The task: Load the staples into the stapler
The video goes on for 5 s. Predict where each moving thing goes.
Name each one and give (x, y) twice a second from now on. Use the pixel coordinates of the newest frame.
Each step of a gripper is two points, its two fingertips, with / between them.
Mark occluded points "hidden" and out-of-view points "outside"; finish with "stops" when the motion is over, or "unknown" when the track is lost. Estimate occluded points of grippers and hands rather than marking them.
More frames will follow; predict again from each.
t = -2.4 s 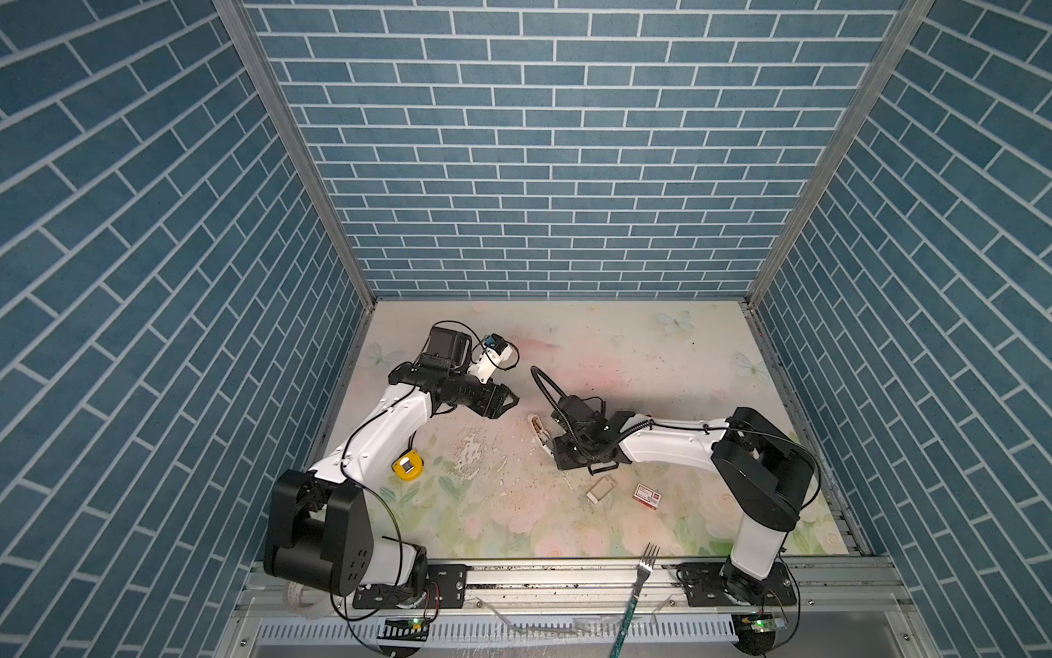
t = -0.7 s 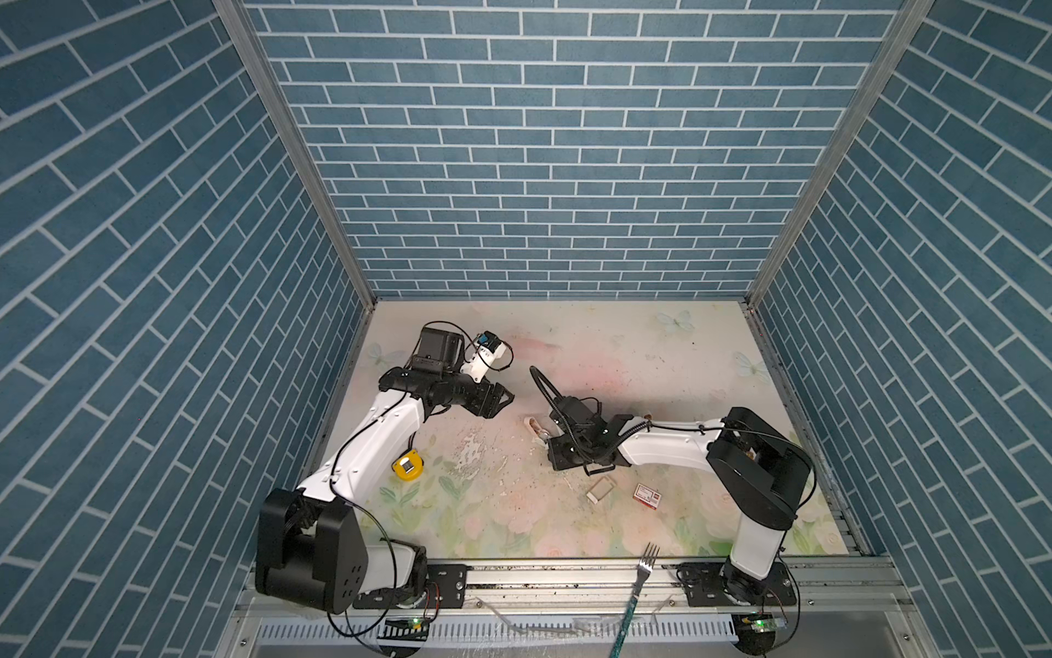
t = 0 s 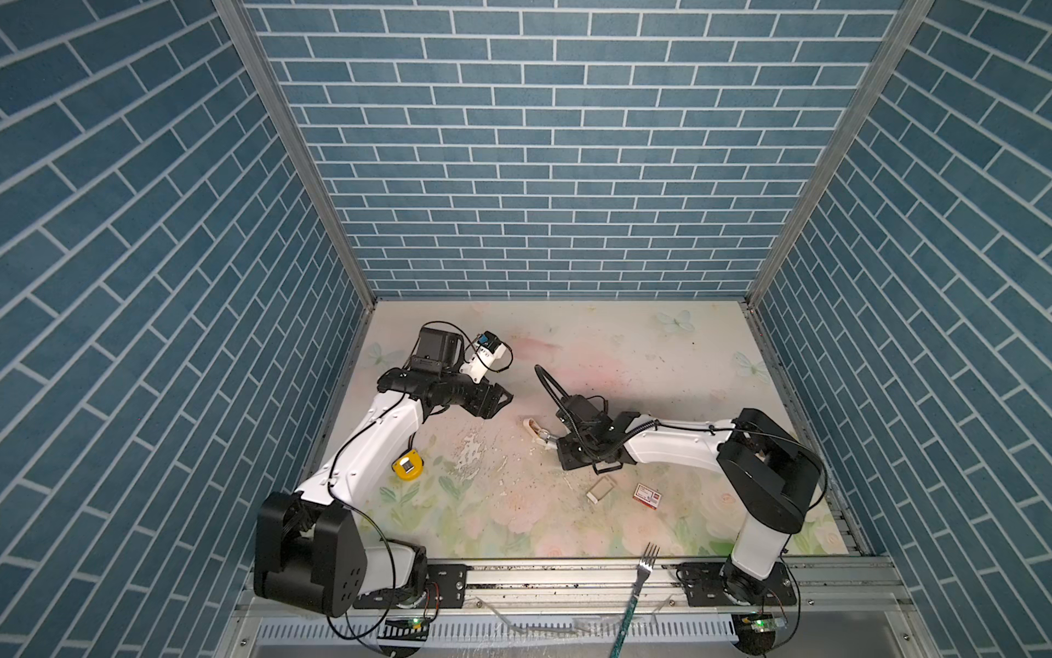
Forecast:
robot's left gripper: (489, 384)/(511, 398) (490, 394)/(508, 411) (504, 403)/(517, 418) (509, 407)/(520, 421) (512, 411)/(522, 424) (515, 416)/(523, 427) (521, 418)/(528, 427) (524, 422)/(530, 430) (529, 423)/(534, 432) (538, 426)/(543, 435) (531, 414)/(538, 429)

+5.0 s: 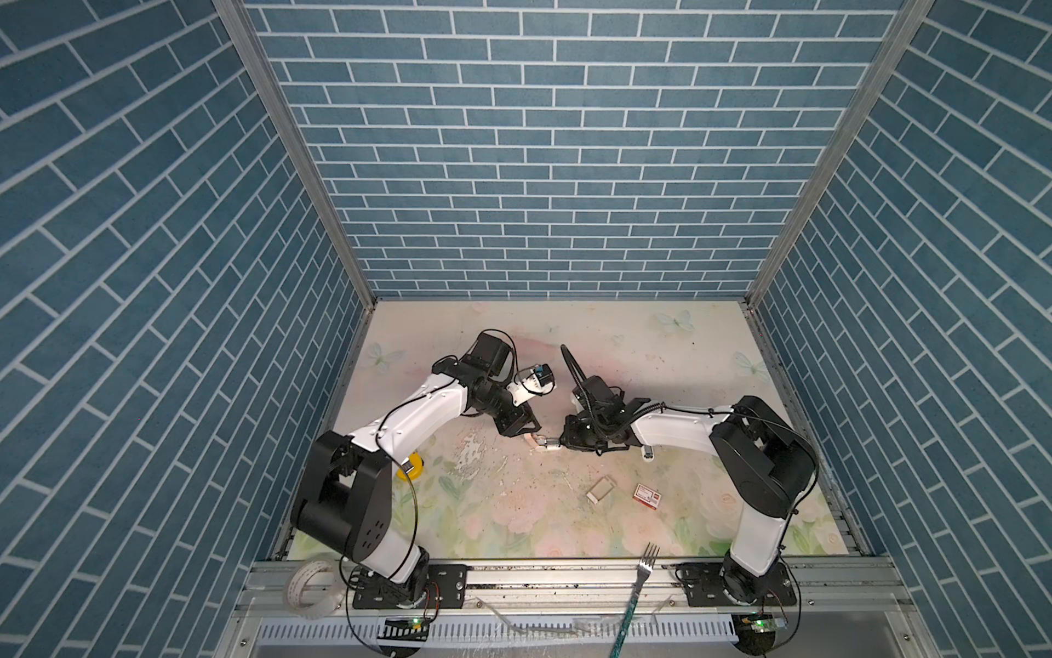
robot's left gripper: (531, 414)/(538, 429) (519, 431)/(525, 448) (522, 430)/(527, 444) (523, 430)/(527, 443) (525, 431)/(527, 439) (527, 431)/(529, 440) (534, 431)/(536, 440) (539, 433)/(541, 443) stops
robot's right gripper: (560, 441)/(566, 441) (560, 441)/(566, 442) (559, 440)/(564, 441) (558, 440)/(563, 441) (558, 440)/(563, 441) (558, 440)/(563, 441) (557, 440)/(563, 440) (557, 438)/(562, 439) (557, 438)/(562, 439) (571, 443)/(576, 443) (581, 436)/(586, 437)

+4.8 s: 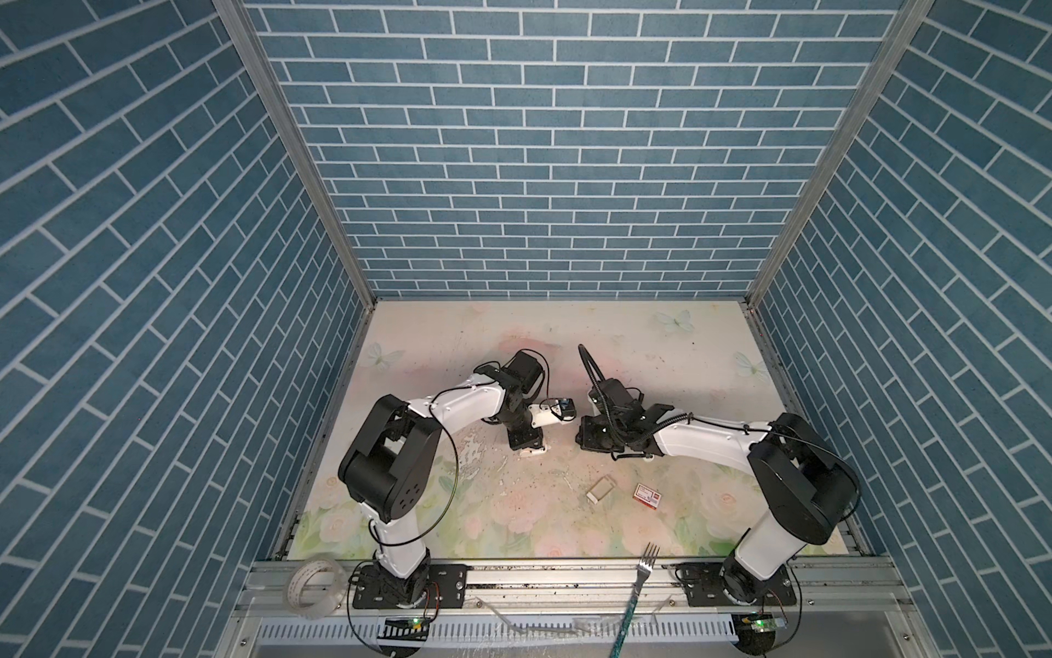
robot's left gripper: (537, 439)/(539, 447) (538, 440)/(539, 449) (537, 441)/(538, 450) (537, 442)/(538, 451) (537, 441)/(538, 450) (537, 440)/(538, 450) (534, 438)/(535, 448) (532, 435)/(534, 448) (531, 430)/(533, 450) (530, 419)/(535, 450) (529, 415)/(535, 448)
robot's right gripper: (576, 438)/(581, 439) (593, 441)/(598, 441) (602, 444)/(607, 445) (608, 450)/(613, 451) (609, 448)/(614, 449) (611, 448)/(616, 448) (613, 449)/(618, 450) (614, 448)/(620, 449) (614, 449)/(625, 450) (635, 443)/(654, 447) (644, 436)/(664, 439)

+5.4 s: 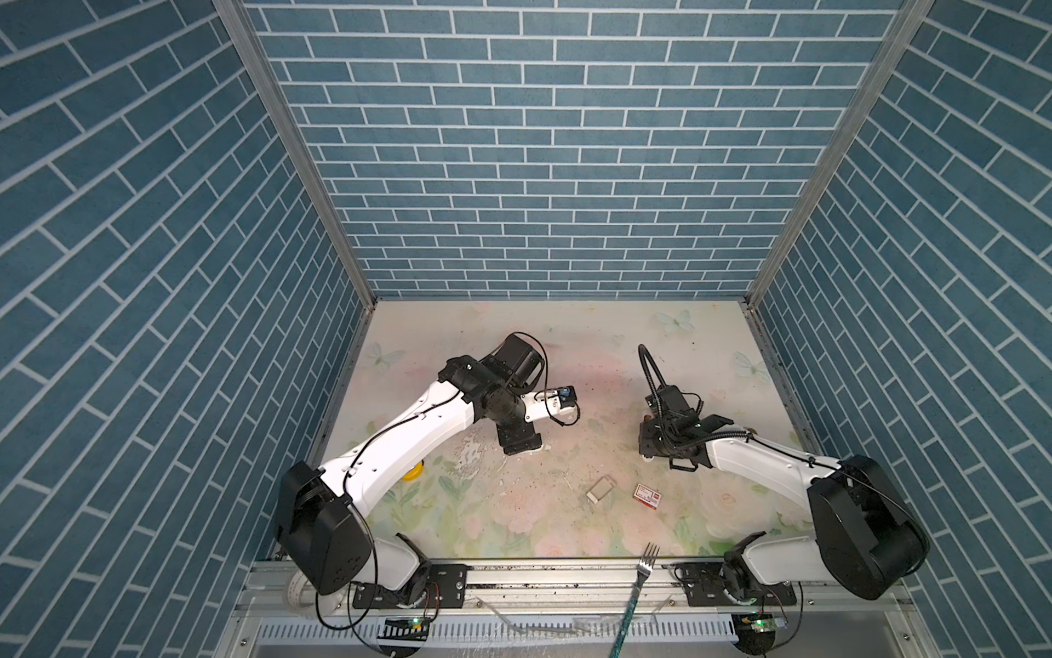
pink mini stapler: (648, 436) (648, 436) (635, 433) (615, 433) (605, 432) stops
robot's left gripper: (529, 413)/(536, 447) (527, 418)/(535, 451) (521, 418)/(530, 450) (519, 415)/(529, 447) (519, 415)/(529, 447) (527, 408)/(538, 439) (527, 408)/(538, 439) (529, 410)/(540, 440) (532, 410)/(542, 441) (553, 414)/(560, 445) (574, 404)/(579, 430)
robot's right gripper: (640, 439)/(660, 441) (637, 443)/(653, 444) (629, 438)/(639, 438) (604, 442)/(614, 438) (602, 444)/(617, 438) (609, 452)/(617, 450) (597, 450)/(603, 451) (600, 454)/(606, 455) (611, 449)/(618, 450) (623, 450)/(631, 451) (635, 447)/(641, 449)

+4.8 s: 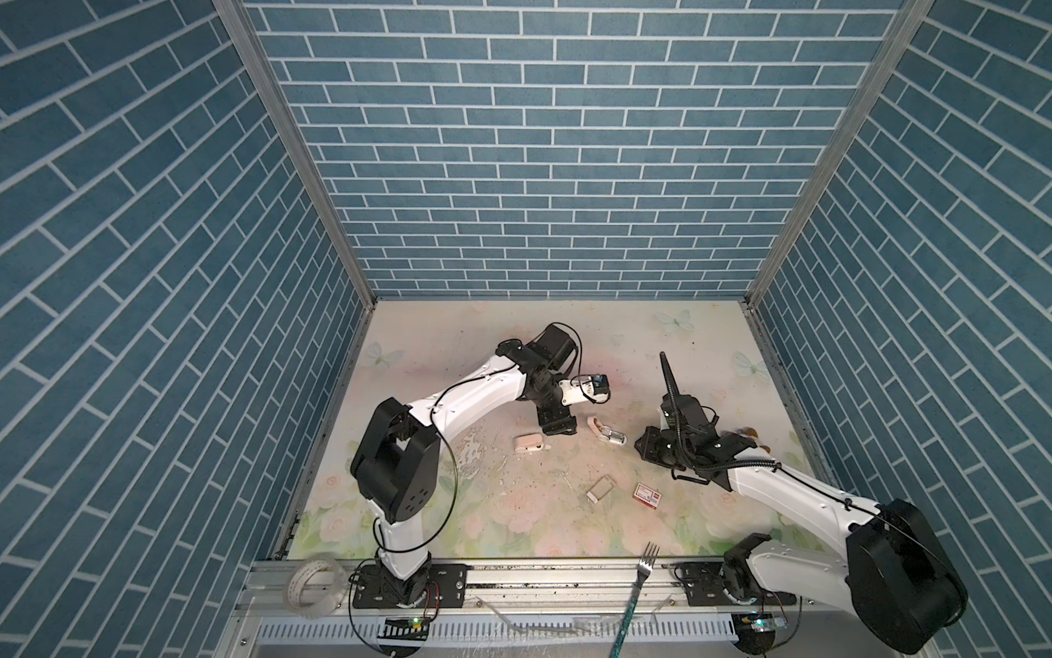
robot's left gripper: (568, 405)/(573, 434) (576, 409)/(579, 432) (583, 411)/(585, 432) (587, 410)/(589, 433) (588, 415)/(589, 435) (578, 421)/(580, 443) stops
robot's right gripper: (635, 445)/(642, 448) (632, 443)/(637, 446) (628, 441)/(632, 444) (624, 437)/(628, 439) (618, 432)/(621, 434) stops

